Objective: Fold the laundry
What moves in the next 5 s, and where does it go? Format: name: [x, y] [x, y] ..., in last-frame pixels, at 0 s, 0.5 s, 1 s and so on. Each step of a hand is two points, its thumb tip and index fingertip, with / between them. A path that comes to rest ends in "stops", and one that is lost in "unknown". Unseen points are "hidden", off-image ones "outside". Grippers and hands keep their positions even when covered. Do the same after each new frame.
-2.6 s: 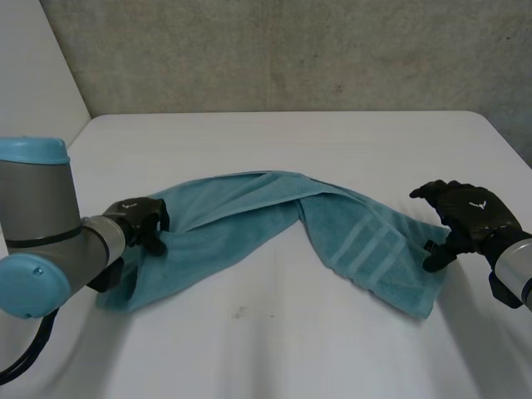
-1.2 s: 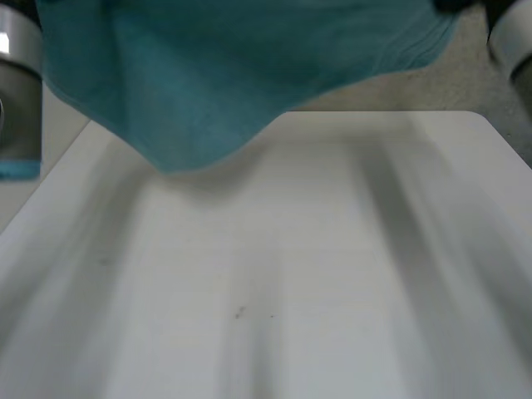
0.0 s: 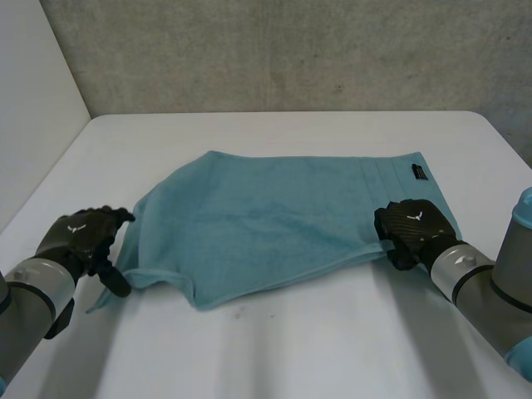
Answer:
teal towel: [278, 221] [281, 223] [283, 225] [284, 226] [284, 221] [281, 203] [277, 180] [273, 157] [273, 161] [280, 204] [288, 232]
left robot hand: [125, 293]/[133, 219] [109, 272]/[114, 221] [92, 252]/[94, 223] [86, 243]/[86, 224] [85, 240]/[85, 221] [83, 224]/[83, 205] [83, 197]/[84, 177] [84, 169]/[86, 148] [87, 171]/[89, 149] [83, 221]/[87, 197] [63, 262]/[76, 230]
right robot hand: [397, 263]/[382, 236] [417, 263]/[400, 227] [436, 262]/[419, 218] [445, 282]/[426, 235] [447, 270]/[435, 232] [465, 223]/[458, 202] [462, 204]/[454, 183] [459, 185]/[450, 164] [454, 199]/[445, 179] [462, 260]/[451, 240] [511, 278]/[489, 253]

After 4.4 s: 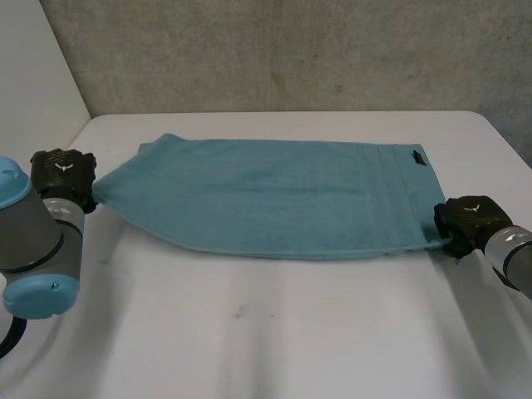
teal towel: [278, 197] [284, 234] [303, 225] [300, 223] [296, 221] [293, 219] [322, 224] [353, 230] [318, 233] [308, 233] [302, 234]
left robot hand: [91, 207]/[93, 185] [52, 278]/[64, 245] [111, 195]/[123, 169] [113, 208]/[121, 165] [114, 220]/[118, 162] [116, 232]/[116, 158] [121, 236]/[122, 161] [120, 236]/[121, 161] [122, 237]/[123, 162] [194, 251]/[212, 177] [205, 254]/[227, 178]
right robot hand: [449, 252]/[441, 232] [515, 294]/[494, 270] [494, 214]/[471, 182] [492, 228]/[473, 193] [490, 243]/[475, 205] [488, 258]/[476, 216] outside [474, 153]/[464, 125] [296, 220]/[280, 164] [351, 262]/[333, 206] [391, 239]/[368, 192]

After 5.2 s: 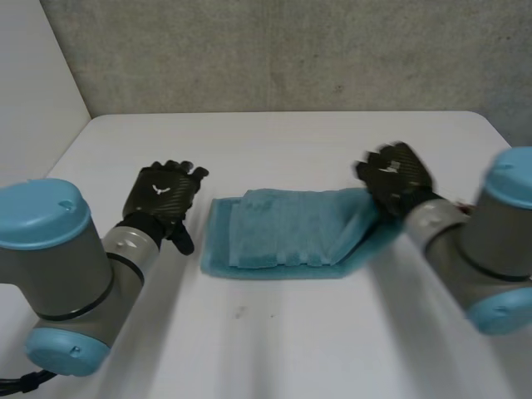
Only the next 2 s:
teal towel: [298, 234] [244, 244] stops
left robot hand: [189, 251]/[207, 173] [169, 229]/[174, 154] [206, 234]/[216, 158] [193, 252]/[203, 178] [150, 160]/[159, 64]
right robot hand: [385, 216]/[359, 172] [209, 268]/[194, 199] [287, 234]/[265, 165] [307, 239]/[294, 178] [396, 138]/[391, 53]

